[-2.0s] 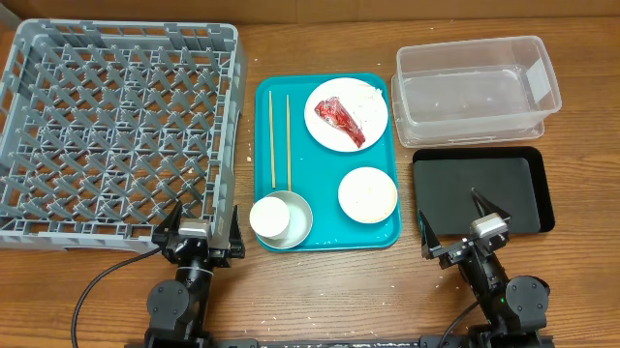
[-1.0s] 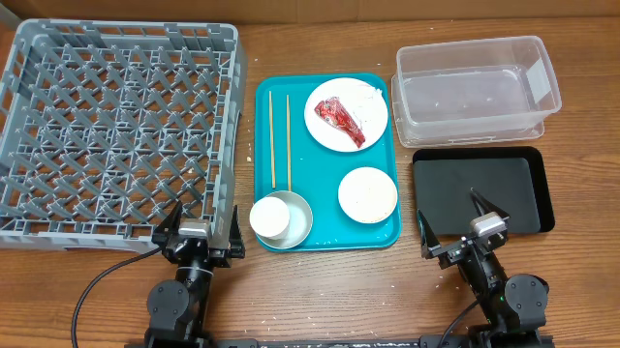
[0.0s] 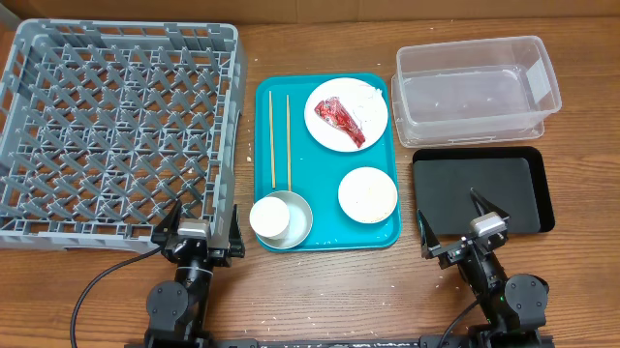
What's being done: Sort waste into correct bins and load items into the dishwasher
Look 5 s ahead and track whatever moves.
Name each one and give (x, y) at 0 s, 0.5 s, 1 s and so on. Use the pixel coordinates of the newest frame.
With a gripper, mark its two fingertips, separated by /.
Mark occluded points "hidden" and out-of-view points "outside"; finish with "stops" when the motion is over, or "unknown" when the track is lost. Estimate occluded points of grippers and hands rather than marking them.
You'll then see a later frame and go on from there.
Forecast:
red wrapper: (340, 121) (340, 121) (340, 121) (340, 121) (340, 120) (340, 118) (425, 44) (477, 111) stops
robot's left gripper: (181, 202)/(234, 206) (202, 196)/(253, 211) (187, 153)/(245, 161) (226, 131)/(276, 143) (222, 141)/(274, 158) (219, 160)/(273, 191) (204, 163)/(262, 193) (199, 161)/(259, 190) stops
robot's right gripper: (420, 210)/(470, 191) (416, 219)/(462, 195) (424, 152)/(473, 142) (377, 115)/(418, 117) (323, 114)/(354, 104) (344, 129)/(345, 128) (429, 53)/(429, 53) (389, 72)/(415, 72) (335, 107)/(361, 97) (357, 120)/(357, 120) (348, 47)/(384, 38)

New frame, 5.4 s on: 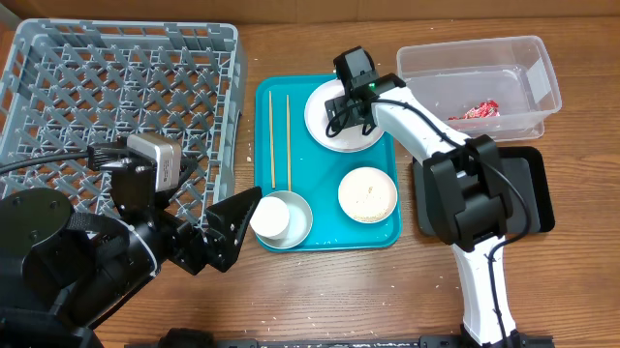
white paper napkin: (353, 112) (350, 117) (410, 67) (443, 93) (449, 98) stops
small pale pink bowl: (368, 195) (368, 195) (368, 195) (368, 195) (368, 195) (373, 201) (398, 191) (428, 177) (447, 168) (441, 170) (400, 175)
portion of white rice: (368, 197) (368, 197) (368, 197) (368, 197) (368, 197) (373, 203) (400, 202) (433, 199) (452, 197) stops
robot's left gripper: (199, 161)/(258, 189) (199, 162)/(258, 189) (197, 165)/(257, 191) (196, 161)/(256, 187) (191, 160)/(252, 182) (191, 164)/(252, 185) (191, 164)/(252, 185) (196, 165)/(255, 183) (199, 164)/(257, 179) (200, 167)/(257, 182) (189, 167)/(249, 178)
robot's right gripper: (338, 114)/(375, 104) (353, 113)/(353, 113) (442, 43)/(451, 44) (407, 63)/(459, 69) (320, 194)/(357, 187) (345, 208)/(346, 208) (395, 162)/(396, 162) (438, 167)/(438, 167) (455, 157)/(455, 157) (453, 162)/(453, 163) (383, 174)/(383, 174)

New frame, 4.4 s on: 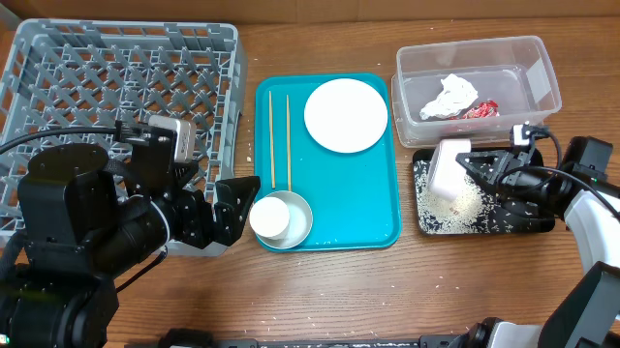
small pale pink bowl: (449, 170) (412, 171) (355, 189) hidden hidden (353, 191) stops
white cup: (270, 217) (270, 217) (270, 217) (270, 217) (275, 216) (307, 187) (350, 141) (350, 155) (329, 158) (281, 155) (252, 153)
robot's left gripper: (200, 167)/(257, 181) (191, 166)/(251, 178) (183, 183)/(244, 191) (193, 205)/(238, 201) (175, 181)/(229, 172) (173, 175)/(232, 167) (278, 119)/(302, 132) (327, 153)/(323, 174) (337, 156)/(340, 175) (330, 153)/(335, 163) (154, 197)/(180, 183)
robot's right gripper: (455, 161)/(455, 161) (407, 166)/(407, 166) (334, 199)/(346, 194) (328, 146)/(359, 136) (282, 227)/(304, 218) (320, 176)/(321, 176) (369, 136)/(369, 136) (359, 147)/(359, 147) (353, 151)/(353, 151) (362, 152)/(362, 134) (386, 159)/(399, 150)

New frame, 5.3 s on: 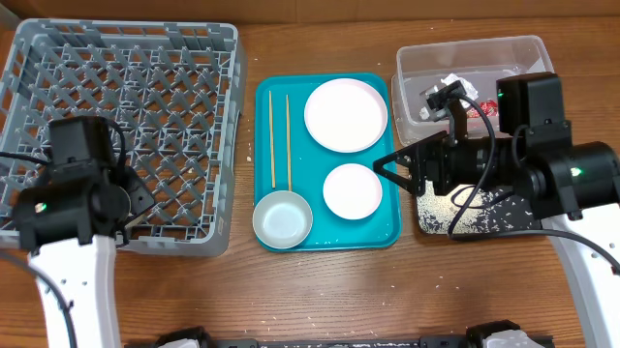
robot's left gripper: (104, 218)/(136, 197) (103, 215)/(133, 190) (99, 208)/(134, 173) (161, 134)/(225, 144) (153, 146)/(220, 155) (160, 138)/(223, 145) (171, 130)/(230, 134) (180, 128)/(236, 129) (189, 128)/(241, 128) (193, 130)/(244, 129) (201, 130)/(250, 123)
robot's right gripper: (376, 169)/(394, 158) (366, 178)/(386, 166) (369, 176)/(388, 164) (328, 184)/(352, 175) (305, 192)/(346, 176) (351, 163)/(389, 166) (439, 120)/(499, 103) (460, 170)/(525, 156) (437, 198)/(492, 186) (424, 206)/(475, 192) (424, 206)/(475, 192)

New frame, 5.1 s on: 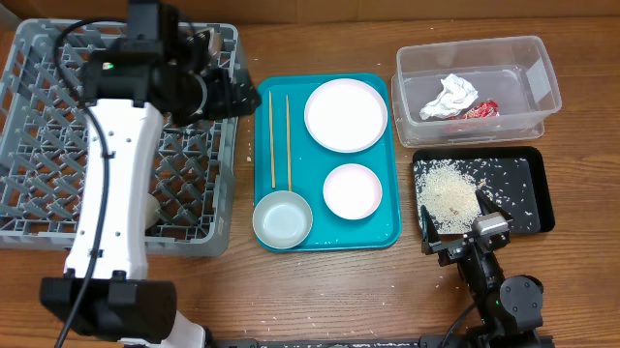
wooden chopstick: (289, 143) (289, 143) (283, 144) (230, 120) (204, 107) hidden hidden hidden hidden hidden hidden
wooden chopstick: (271, 139) (271, 139) (271, 139) (271, 139) (271, 139) (271, 139) (271, 139) (271, 139) (271, 140) (262, 131) (223, 90)
robot's left gripper: (217, 109)/(262, 100) (282, 139)/(308, 136) (292, 157)/(292, 157) (212, 113)/(212, 113) (201, 117)/(201, 117) (212, 126)/(212, 126) (222, 126)/(243, 124) (269, 150)/(284, 150) (269, 160)/(281, 160) (264, 133)/(264, 133) (218, 121)/(218, 121)

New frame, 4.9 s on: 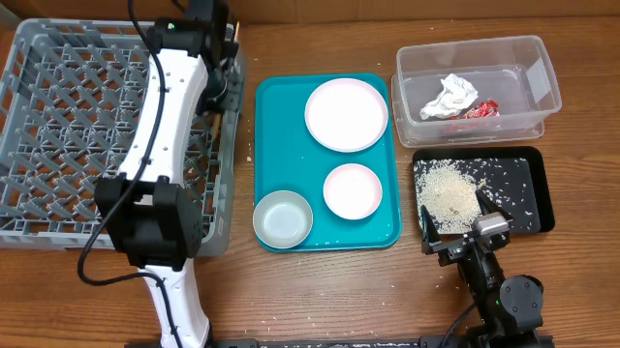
small pale pink bowl: (353, 191) (353, 191) (353, 191) (353, 191) (353, 191) (351, 194) (267, 130) (183, 122) (164, 128) (163, 132) (167, 136)
wooden chopstick: (226, 82) (216, 114) hidden hidden hidden hidden hidden hidden hidden hidden hidden
robot's left gripper: (220, 109)/(221, 109) (207, 127)/(217, 127) (201, 102)/(251, 101) (263, 102)/(315, 112) (309, 168)/(330, 169) (324, 193)/(325, 193) (252, 128)/(252, 128) (152, 124)/(152, 124) (146, 120)/(146, 120) (151, 130)/(152, 130) (168, 150)/(182, 150)

